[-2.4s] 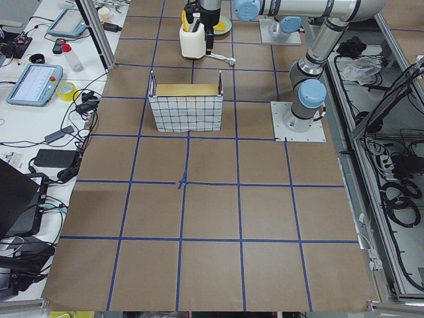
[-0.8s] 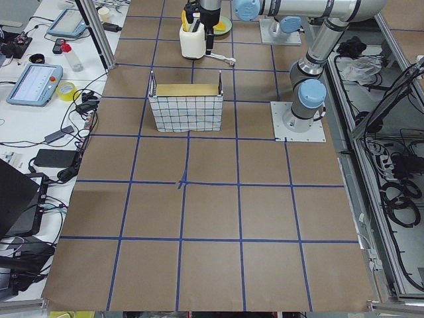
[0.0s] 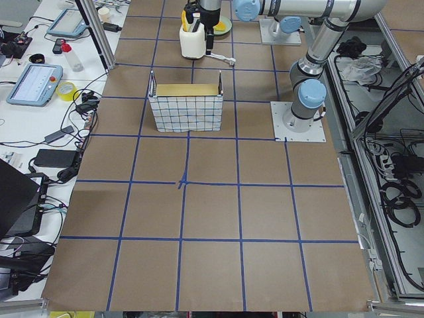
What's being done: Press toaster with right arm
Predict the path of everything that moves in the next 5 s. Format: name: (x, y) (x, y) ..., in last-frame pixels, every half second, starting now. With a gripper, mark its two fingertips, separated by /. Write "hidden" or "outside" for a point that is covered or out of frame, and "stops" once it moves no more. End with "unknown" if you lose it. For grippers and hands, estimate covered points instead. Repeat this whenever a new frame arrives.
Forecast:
robot's right gripper: outside outside outside outside outside outside (196, 1)/(196, 1) (196, 5)/(196, 5) (195, 8)/(195, 8) (195, 10)/(196, 10) (198, 12)/(198, 12)

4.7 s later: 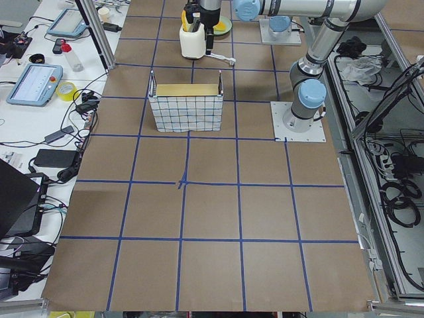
robot's right gripper: (197, 11)/(197, 11) (198, 12)/(198, 12) (199, 13)/(199, 13) (199, 15)/(199, 15) (200, 17)/(200, 17) (198, 18)/(198, 18) (198, 19)/(198, 19) (197, 10)/(197, 10) outside outside outside

